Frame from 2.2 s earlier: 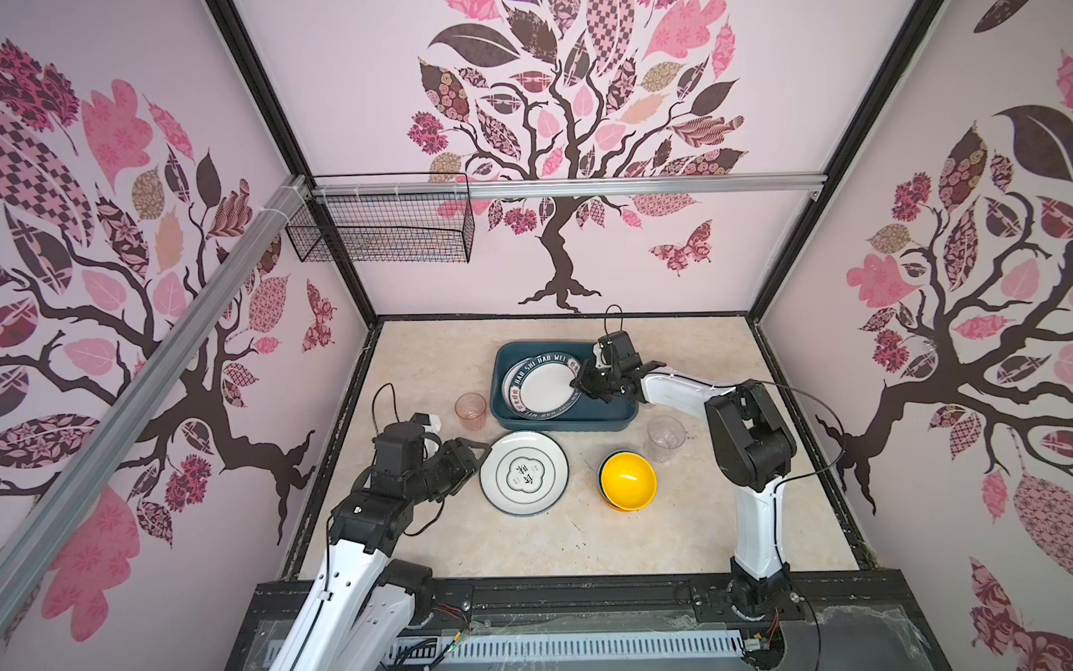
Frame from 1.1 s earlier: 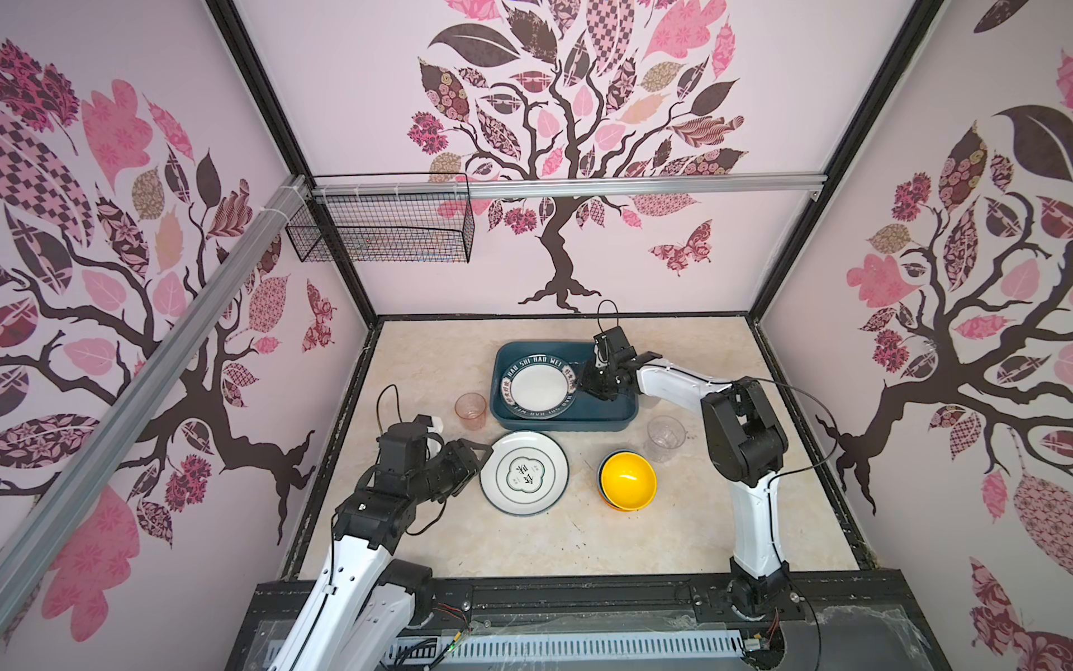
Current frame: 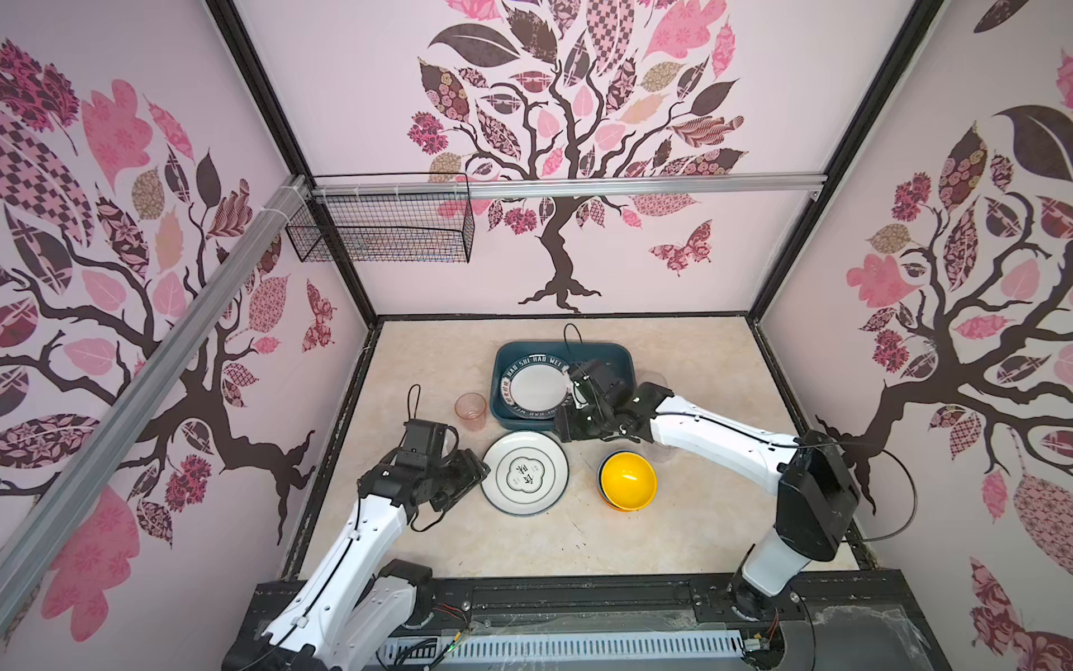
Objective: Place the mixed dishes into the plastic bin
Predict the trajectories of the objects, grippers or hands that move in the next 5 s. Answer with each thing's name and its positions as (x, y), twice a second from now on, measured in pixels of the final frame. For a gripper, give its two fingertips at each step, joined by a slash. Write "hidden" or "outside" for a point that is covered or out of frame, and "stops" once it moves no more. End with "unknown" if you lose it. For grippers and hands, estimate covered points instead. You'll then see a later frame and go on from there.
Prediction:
robot's left gripper: (467, 488)/(489, 470) (469, 497)/(490, 480) (477, 496)/(494, 482) (480, 497)/(494, 486) (481, 496)/(494, 486) (482, 497)/(494, 487) (483, 497)/(493, 488) (482, 498)/(493, 489) (481, 500)/(491, 492) stops
robot's right gripper: (553, 428)/(574, 426) (544, 446)/(566, 443) (544, 455)/(566, 450) (542, 455)/(563, 451) (542, 456)/(563, 452) (541, 457)/(561, 453) (541, 457)/(559, 454) (541, 459)/(557, 456) (543, 460)/(553, 458) (542, 462)/(548, 461) (539, 464)/(545, 463)

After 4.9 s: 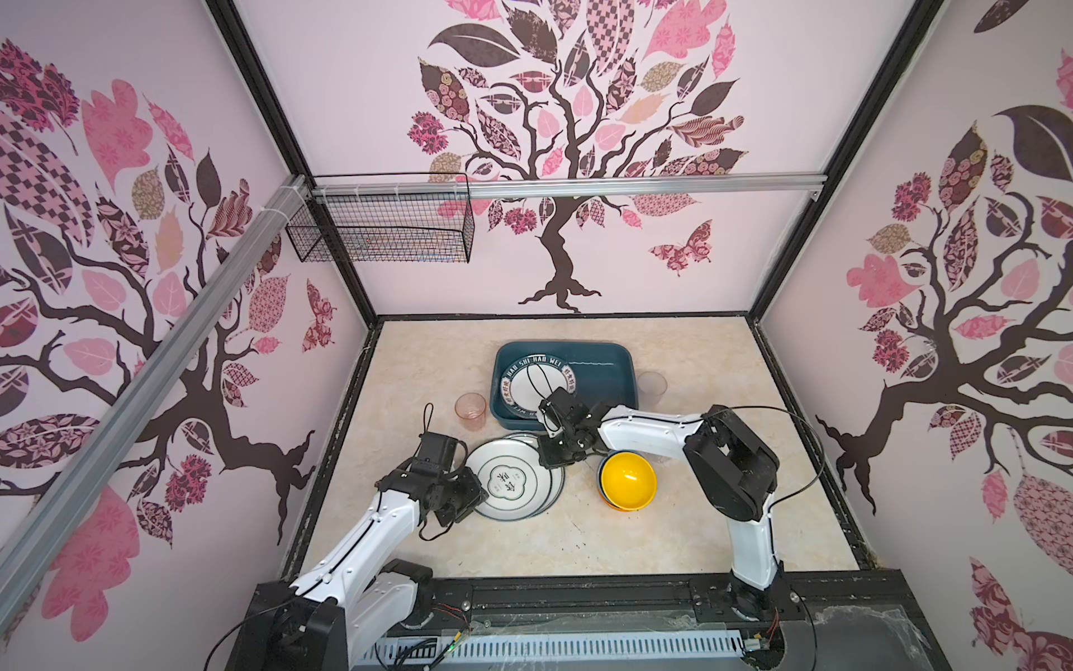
white plate with thin black outlines: (508, 480) (506, 479) (506, 474) (512, 452) (523, 431) (523, 421) (541, 400) (549, 381) (547, 381) stops
robot's left gripper: (478, 505)/(488, 496) (483, 498)/(485, 495) (480, 499)/(482, 497) (486, 475)/(488, 474) (499, 454)/(500, 452) (501, 448)/(503, 445) (490, 453)/(500, 442) (486, 460)/(498, 447) (486, 461)/(498, 447) stops
robot's right gripper: (540, 464)/(545, 463) (538, 463)/(546, 462) (535, 456)/(550, 453) (563, 431)/(581, 433) (562, 428)/(575, 432) (560, 417)/(562, 418) (577, 394)/(579, 395) (578, 375)/(580, 377) (575, 381)/(577, 382) (567, 376)/(575, 381) (575, 382)/(585, 387)

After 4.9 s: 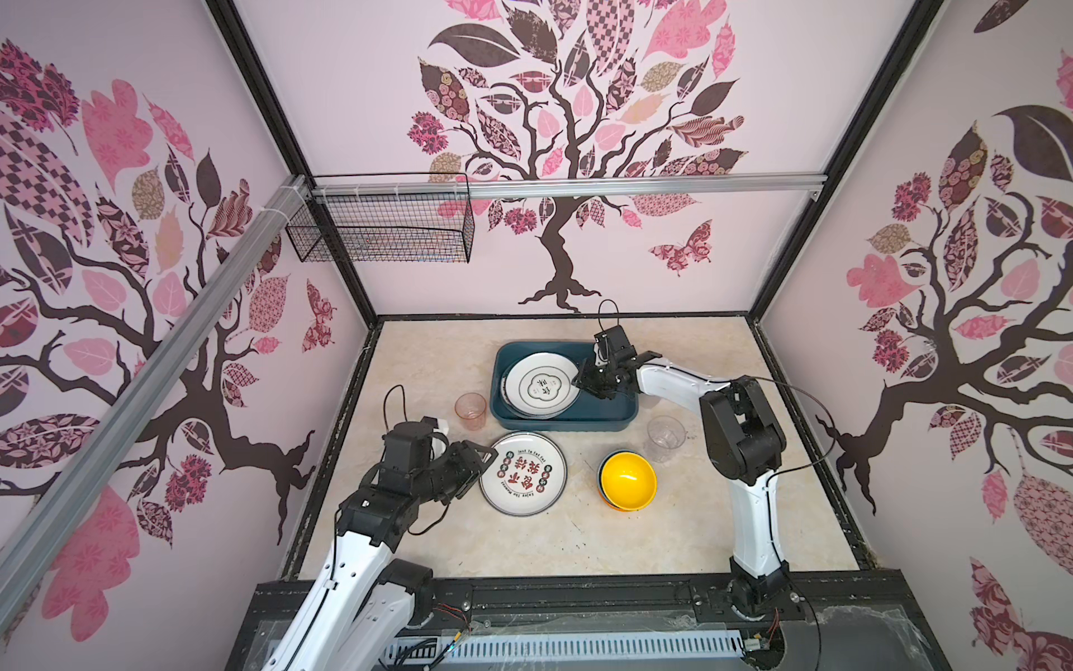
white plate with red characters: (523, 475) (523, 475) (523, 475) (523, 475) (523, 474) (524, 474) (519, 477) (519, 454) (530, 435) (542, 419) (553, 400)
robot's left gripper: (485, 467)/(497, 454) (481, 474)/(495, 459) (475, 486)/(492, 469) (476, 499)/(493, 484) (484, 498)/(494, 488) (493, 488)/(496, 485) (486, 493)/(488, 492) (482, 472)/(483, 471) (492, 452)/(493, 450) (493, 449)/(496, 445) (487, 450)/(498, 438)
robot's right gripper: (573, 381)/(583, 387) (583, 384)/(594, 389) (577, 394)/(591, 398) (567, 445)/(582, 446) (567, 443)/(581, 444) (567, 443)/(581, 444) (568, 442)/(582, 443) (569, 437)/(583, 439) (565, 427)/(578, 431) (568, 416)/(570, 417) (594, 393)/(595, 394)

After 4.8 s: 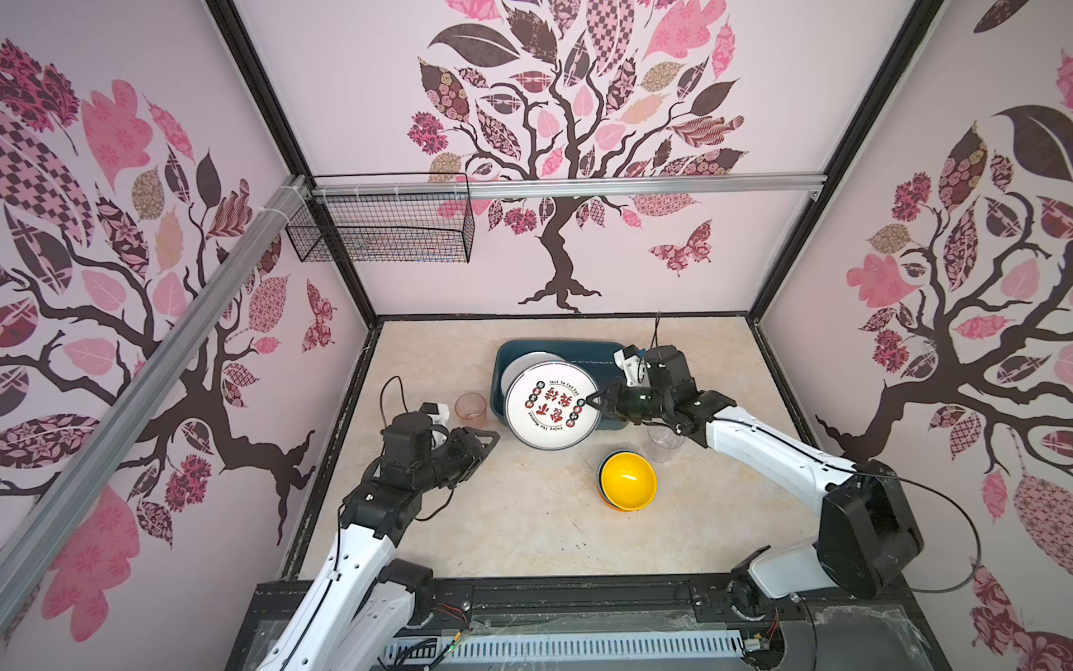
white plate with red characters: (552, 406) (554, 391) (556, 379) (553, 378) (551, 377) (548, 379) (542, 380) stops
robot's left gripper: (490, 447)/(499, 436) (483, 456)/(496, 441) (481, 460)/(496, 444) (481, 461)/(496, 445) (481, 463)/(496, 447) (481, 465)/(497, 448) (481, 465)/(497, 448) (482, 464)/(497, 448) (489, 471)/(506, 454) (514, 481)/(536, 469) (544, 480)/(571, 478)
robot's right gripper: (586, 401)/(587, 402) (591, 376)/(592, 377) (585, 377)/(587, 378) (580, 374)/(582, 375) (577, 372)/(579, 373) (573, 371)/(579, 375) (575, 376)/(584, 381) (577, 379)/(588, 384) (599, 376)/(615, 381) (640, 416)/(659, 421) (658, 468)/(676, 475)

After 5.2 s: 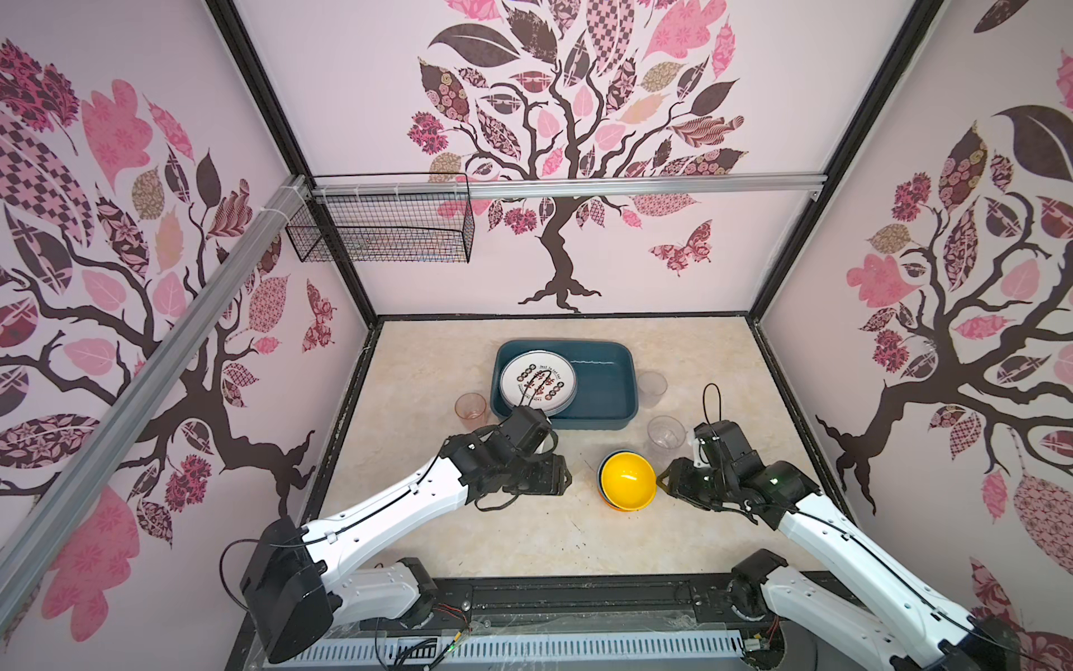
yellow bowl: (629, 481) (629, 481) (630, 480) (633, 474) (634, 460) (621, 432) (609, 399) (603, 374) (604, 361) stops
robot's left gripper: (543, 481)/(570, 481) (541, 481)/(568, 482) (540, 481)/(568, 481) (539, 479)/(566, 480) (532, 474)/(561, 474) (514, 462)/(543, 457) (506, 462)/(537, 457) stops
robot's right gripper: (657, 482)/(673, 489) (644, 488)/(656, 493) (648, 489)/(655, 492) (651, 483)/(654, 485) (655, 466)/(658, 467) (640, 436)/(642, 436) (631, 399)/(634, 399) (623, 378)/(625, 378) (622, 363)/(625, 363) stops

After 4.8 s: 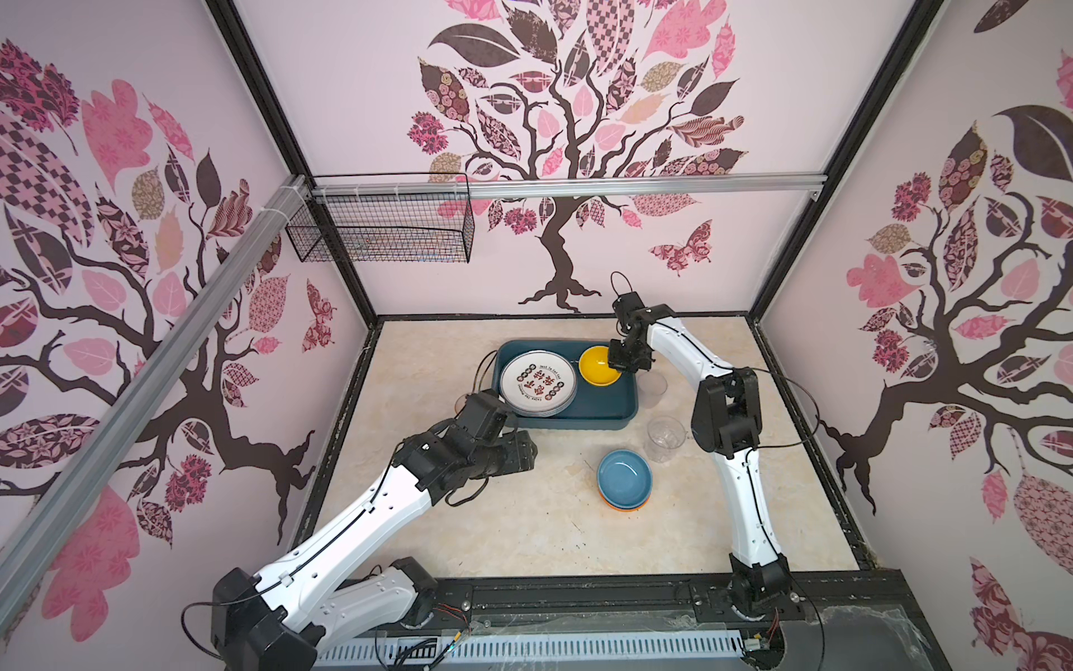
robot's left gripper: (503, 457)/(535, 450) (502, 460)/(534, 453) (503, 463)/(534, 456) (506, 466)/(536, 459) (519, 472)/(548, 466) (536, 481)/(565, 477) (553, 483)/(582, 482) stops
robot's right gripper: (618, 369)/(620, 370) (617, 370)/(621, 371) (615, 371)/(625, 372) (624, 365)/(637, 367) (638, 396)/(652, 399) (656, 444)/(671, 448) (654, 465)/(668, 469) (641, 467)/(652, 469) stops

